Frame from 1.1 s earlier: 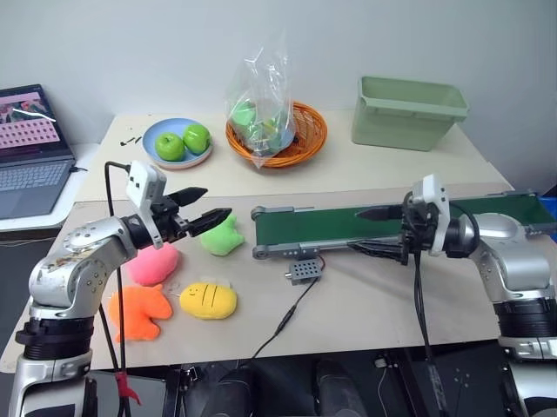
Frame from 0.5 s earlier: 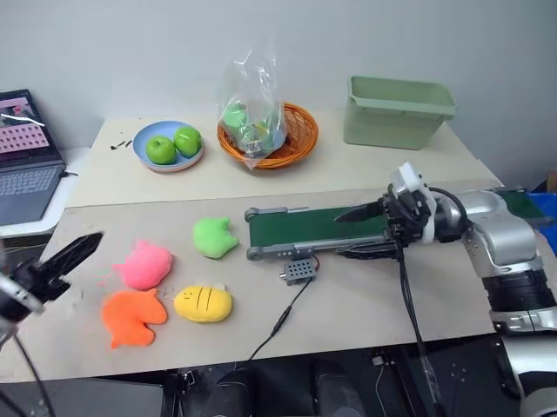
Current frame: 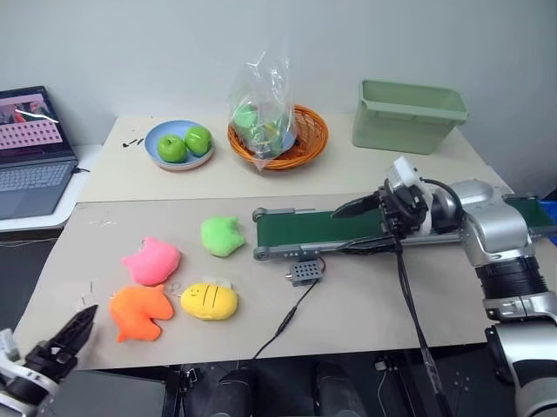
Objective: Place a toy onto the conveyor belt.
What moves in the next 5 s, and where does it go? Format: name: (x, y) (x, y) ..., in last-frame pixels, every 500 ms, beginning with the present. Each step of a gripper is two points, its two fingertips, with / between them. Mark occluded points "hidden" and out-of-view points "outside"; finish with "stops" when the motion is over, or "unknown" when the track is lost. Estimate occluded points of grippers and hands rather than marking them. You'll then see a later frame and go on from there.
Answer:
orange plush fish: (139, 311) (139, 311) (114, 317) (68, 206) (128, 235) (159, 226) (199, 211) (237, 214) (269, 218) (263, 210) (257, 202)
left gripper: (93, 320)/(97, 305) (131, 309)/(138, 295) (106, 316)/(109, 308) (61, 207)/(67, 202) (131, 235)/(131, 241) (169, 224)/(164, 235) (209, 208)/(203, 220) (246, 212)/(238, 224) (277, 212)/(268, 232) (270, 197)/(265, 224) (263, 181)/(263, 215)
right gripper: (331, 215)/(336, 248) (340, 209)/(344, 245) (341, 212)/(345, 247) (328, 212)/(331, 245) (331, 206)/(335, 241) (335, 208)/(338, 243) (343, 209)/(344, 244) (354, 212)/(351, 246) (362, 215)/(357, 248) (360, 212)/(354, 246) (357, 209)/(351, 243)

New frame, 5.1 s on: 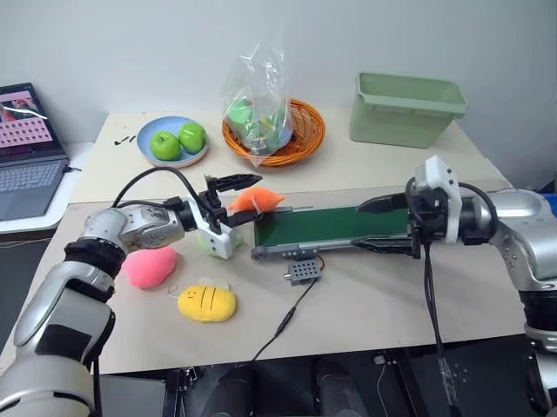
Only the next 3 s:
orange plush fish: (256, 201) (286, 205) (322, 206) (362, 204) (402, 197) (442, 190) (461, 187)
left gripper: (262, 178)/(262, 214) (261, 166)/(269, 203) (247, 157)/(264, 189) (223, 161)/(245, 186) (210, 167)/(234, 190) (197, 173)/(223, 194) (193, 178)/(218, 198)
right gripper: (357, 208)/(351, 242) (365, 205)/(356, 240) (369, 203)/(360, 239) (364, 201)/(356, 237) (358, 200)/(350, 235) (352, 199)/(345, 233) (348, 199)/(342, 232)

